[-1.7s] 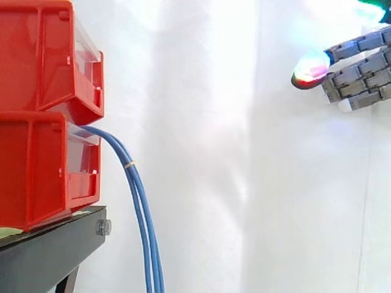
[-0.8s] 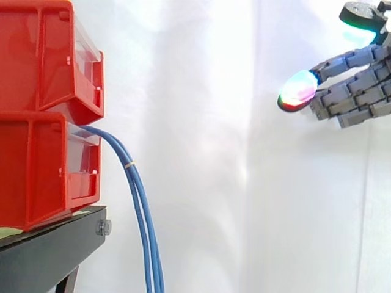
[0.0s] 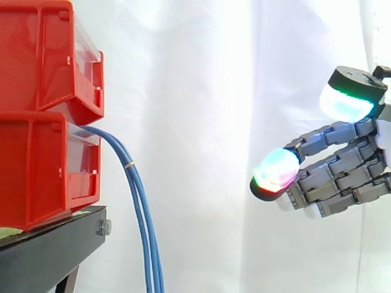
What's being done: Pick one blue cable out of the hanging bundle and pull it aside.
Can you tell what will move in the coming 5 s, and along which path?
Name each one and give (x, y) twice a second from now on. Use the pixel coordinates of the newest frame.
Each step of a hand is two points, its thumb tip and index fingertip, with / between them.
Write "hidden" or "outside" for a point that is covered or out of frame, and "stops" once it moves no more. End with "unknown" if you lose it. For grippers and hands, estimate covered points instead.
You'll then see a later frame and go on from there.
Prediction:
robot hand with glowing fingertips: (330, 105)/(261, 179) (329, 105)/(251, 169) (300, 147)/(235, 203) (224, 203)/(167, 254) (186, 191)/(127, 249) (176, 183)/(115, 244) (171, 180)/(107, 242) (166, 177)/(100, 240) (163, 161)/(95, 225) (154, 178)/(78, 244) (152, 186)/(74, 257)

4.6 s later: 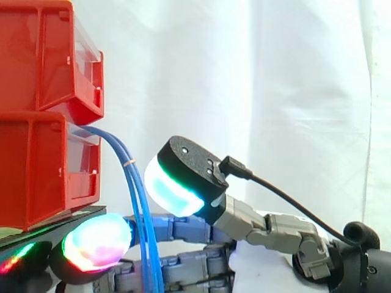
blue cable: (141, 190) (142, 190) (142, 190) (145, 189) (154, 185) (161, 183) (171, 178) (186, 170) (183, 168) (189, 157) (194, 148)
blue cable: (134, 193) (134, 193) (136, 192) (141, 190) (151, 187) (159, 185) (169, 179) (183, 170) (180, 168) (186, 157) (190, 148)
blue cable with yellow tie: (139, 190) (140, 190) (141, 190) (143, 189) (152, 186) (160, 184) (170, 179) (185, 170) (181, 169) (188, 158) (192, 149)
robot hand with glowing fingertips: (152, 184)/(73, 251) (152, 187)/(75, 259) (159, 159)/(87, 226) (158, 154)/(96, 215) (160, 142)/(108, 197) (159, 150)/(119, 189) (163, 154)/(132, 185) (175, 143)/(147, 176) (182, 154)/(147, 173) (175, 129)/(152, 161) (179, 120)/(155, 150)

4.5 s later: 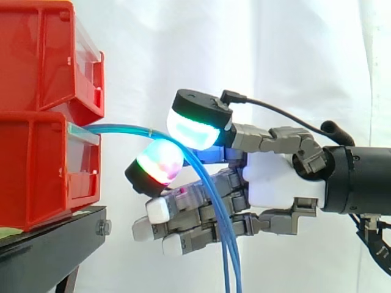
blue cable: (189, 157) (194, 148) (199, 138) (202, 131) (201, 134) (201, 135) (202, 132) (203, 135) (203, 140) (200, 146) (197, 154)
blue cable: (186, 157) (190, 148) (195, 138) (198, 131) (198, 134) (197, 135) (198, 132) (197, 131) (196, 136) (194, 143) (191, 151)
blue cable with yellow tie: (188, 158) (192, 149) (197, 139) (201, 132) (199, 135) (200, 135) (195, 139) (174, 173) (148, 180) (147, 183) (146, 184)
robot hand with glowing fingertips: (175, 129)/(152, 161) (179, 120)/(155, 150) (182, 110)/(158, 140) (187, 106)/(161, 132) (198, 121)/(163, 138) (188, 113)/(165, 141) (202, 131)/(164, 137) (202, 97)/(164, 137) (189, 113)/(166, 143) (190, 120)/(167, 153) (192, 123)/(170, 166)

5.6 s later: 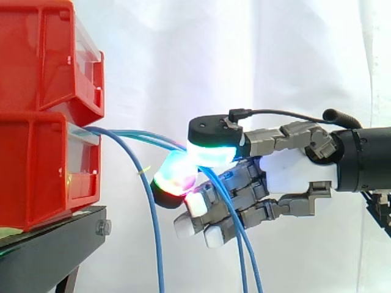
blue cable: (195, 157) (198, 152) (209, 161) (213, 158) (215, 151) (217, 144) (219, 145) (226, 142) (230, 153) (231, 153) (233, 175)
blue cable: (191, 157) (194, 151) (202, 157) (205, 155) (207, 150) (209, 146) (213, 146) (213, 151) (214, 151) (211, 154) (191, 190)
robot hand with glowing fingertips: (196, 154)/(170, 172) (196, 137)/(176, 166) (199, 143)/(180, 170) (203, 142)/(183, 165) (207, 138)/(186, 158) (211, 134)/(189, 151) (217, 137)/(194, 150) (241, 157)/(198, 147) (219, 122)/(195, 156) (222, 141)/(202, 158) (245, 175)/(227, 192)

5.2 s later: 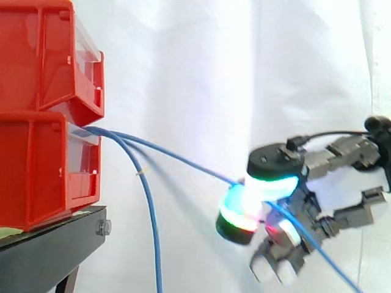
blue cable: (233, 184) (232, 185) (230, 184) (222, 164) (214, 149) (216, 150) (221, 149) (224, 158) (227, 169) (227, 168) (236, 173)
blue cable: (183, 204) (145, 186) (150, 183) (146, 183) stops
robot hand with glowing fingertips: (254, 189)/(237, 206) (256, 192)/(242, 211) (251, 196)/(238, 213) (236, 174)/(220, 190) (220, 148)/(200, 168) (217, 129)/(200, 166) (214, 131)/(202, 161) (220, 137)/(208, 172) (227, 142)/(216, 188) (230, 157)/(221, 187) (230, 158)/(221, 186)

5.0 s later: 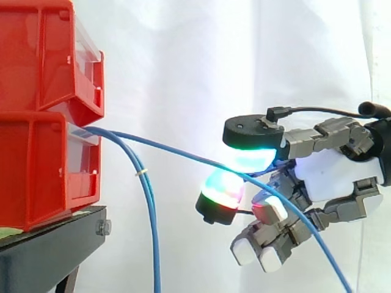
blue cable: (236, 173) (244, 142) (248, 144) stops
robot hand with glowing fingertips: (230, 158)/(221, 186) (238, 125)/(228, 153) stops

